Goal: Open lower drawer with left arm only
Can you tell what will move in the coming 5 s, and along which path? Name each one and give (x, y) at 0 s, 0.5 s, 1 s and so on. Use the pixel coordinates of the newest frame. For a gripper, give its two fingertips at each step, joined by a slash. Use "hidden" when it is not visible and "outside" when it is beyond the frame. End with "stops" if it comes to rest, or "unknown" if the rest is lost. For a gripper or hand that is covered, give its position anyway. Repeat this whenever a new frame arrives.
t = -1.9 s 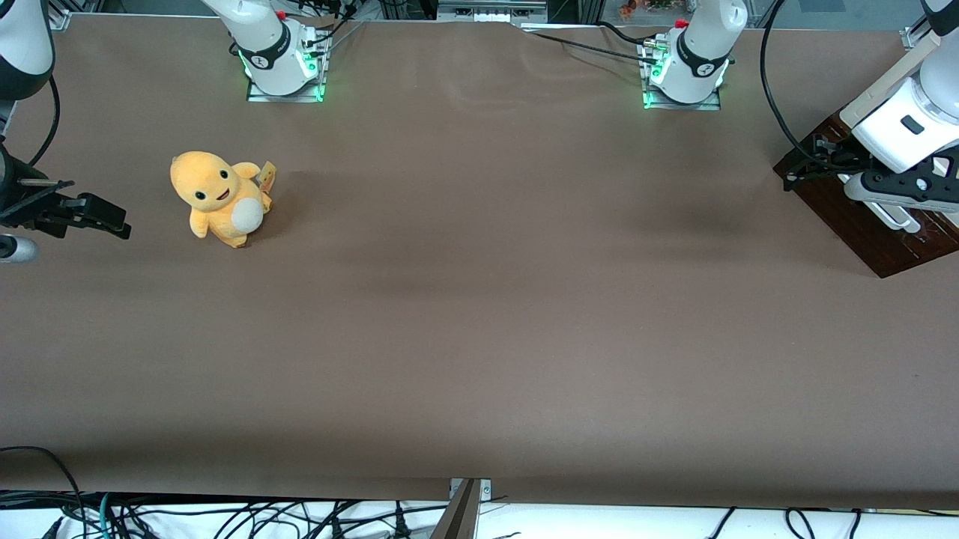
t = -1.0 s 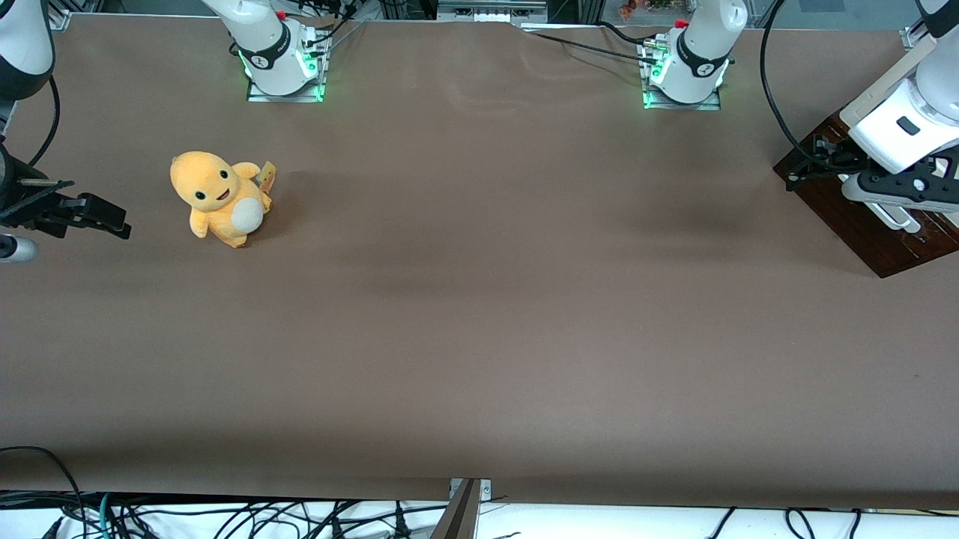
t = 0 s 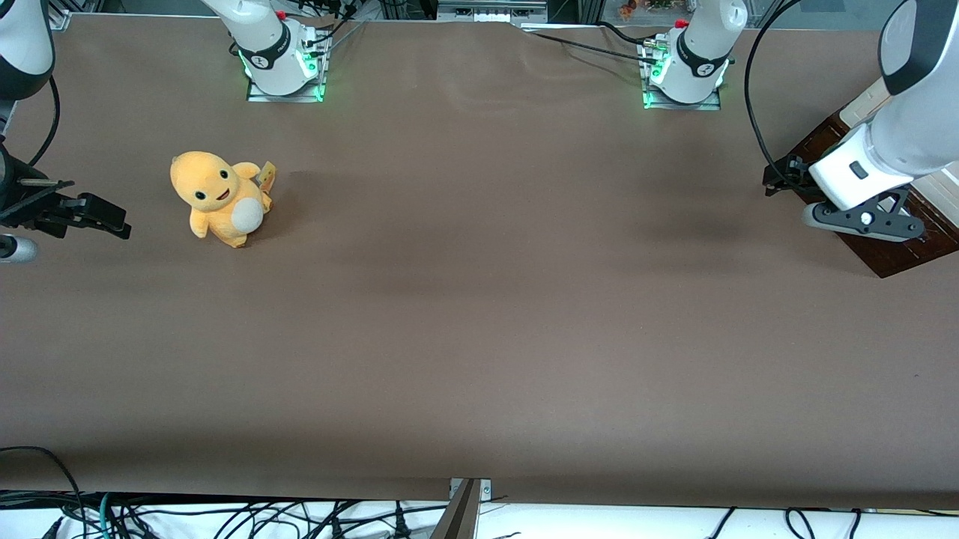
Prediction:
gripper: (770, 190)/(828, 200) (799, 195)/(861, 198) (823, 211)/(884, 199) (836, 214)/(886, 194) (841, 212)/(878, 190) (844, 209)/(871, 187) (853, 204)/(883, 187) (862, 198)/(883, 188) (866, 197)/(873, 193) stops

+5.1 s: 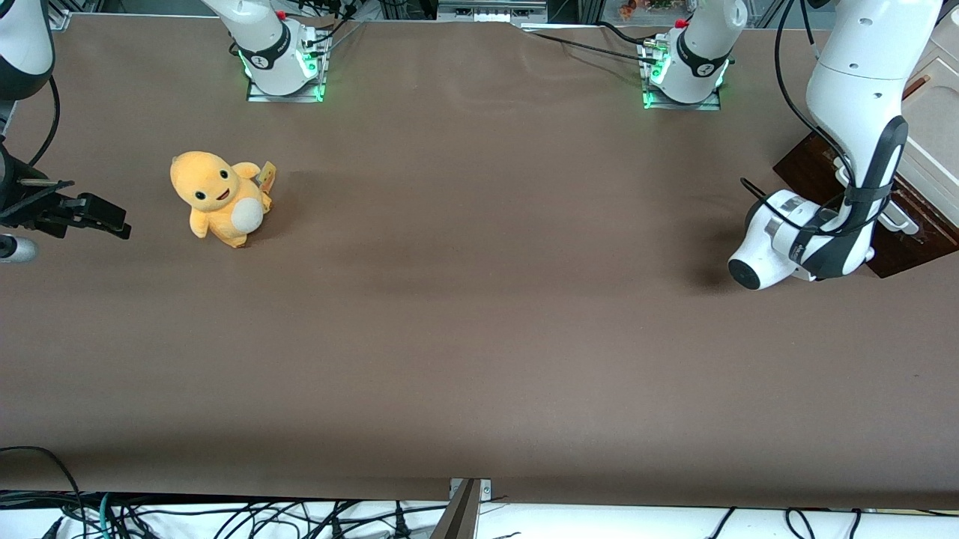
lower wooden drawer with white handle: (916, 172) (912, 175) (908, 178) (905, 182) (900, 186) (893, 191) (888, 194) (882, 199) stops
gripper: (864, 199)/(871, 195) (860, 202)/(868, 198) (855, 206)/(863, 202) (854, 207)/(862, 203) (847, 213)/(854, 209) (842, 217)/(849, 213) (838, 221)/(845, 217) (831, 226)/(838, 222) (829, 227)/(836, 223) (827, 228)/(838, 222) (812, 235)/(847, 219)

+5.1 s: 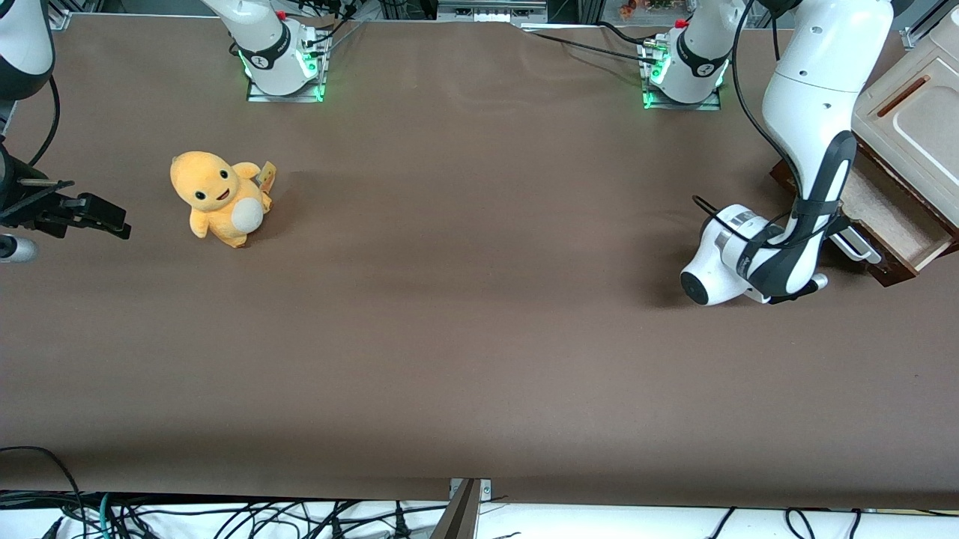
gripper: (810, 235)/(846, 219) (800, 240)/(848, 228) (770, 236)/(825, 222) (758, 198)/(820, 194) (765, 166)/(829, 171) (764, 196)/(824, 199) (763, 196)/(820, 196) stops

